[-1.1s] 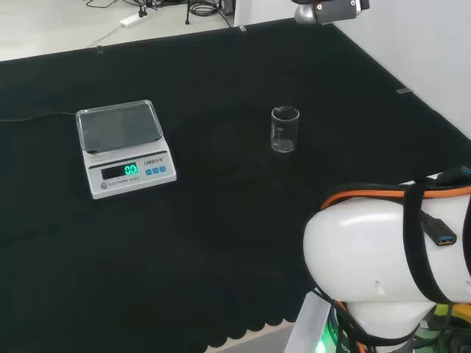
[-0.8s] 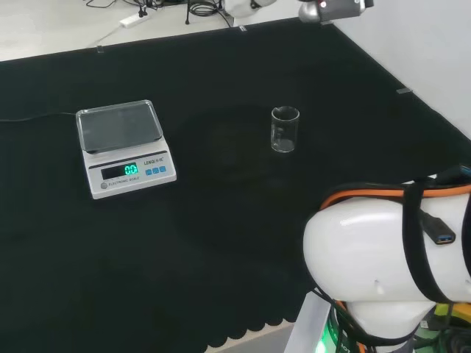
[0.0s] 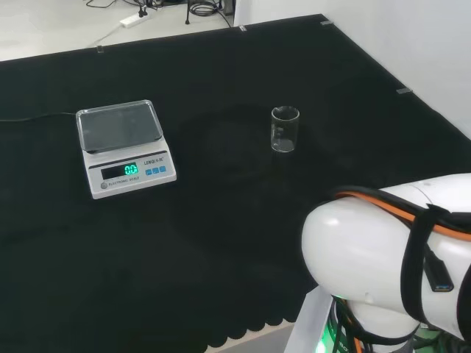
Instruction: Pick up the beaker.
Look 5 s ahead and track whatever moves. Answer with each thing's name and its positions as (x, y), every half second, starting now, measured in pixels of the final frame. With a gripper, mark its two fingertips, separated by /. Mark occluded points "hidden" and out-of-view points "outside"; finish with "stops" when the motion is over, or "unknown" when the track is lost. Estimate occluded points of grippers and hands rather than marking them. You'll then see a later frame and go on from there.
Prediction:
robot gripper with white fingers: outside outside (289, 31)/(304, 1) (277, 61)/(293, 9) (273, 77)/(286, 28) (273, 90)/(284, 42) (269, 105)/(279, 59) (265, 117)/(273, 73) (265, 125)/(273, 81) (270, 131)/(276, 88) (275, 137)/(280, 94)

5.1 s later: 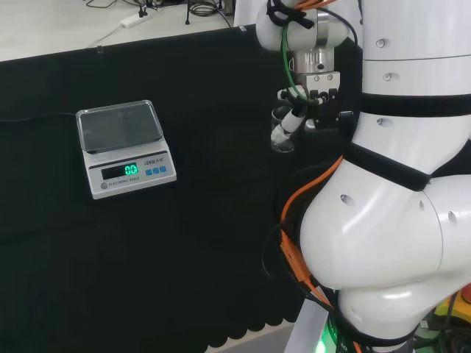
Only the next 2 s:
clear glass beaker: (285, 129) (284, 128) (279, 126) (275, 121) (274, 115)
robot gripper with white fingers: (276, 138)/(280, 96) (278, 137)/(278, 108) (273, 134)/(274, 112) (269, 130)/(270, 107) (268, 124)/(269, 101)

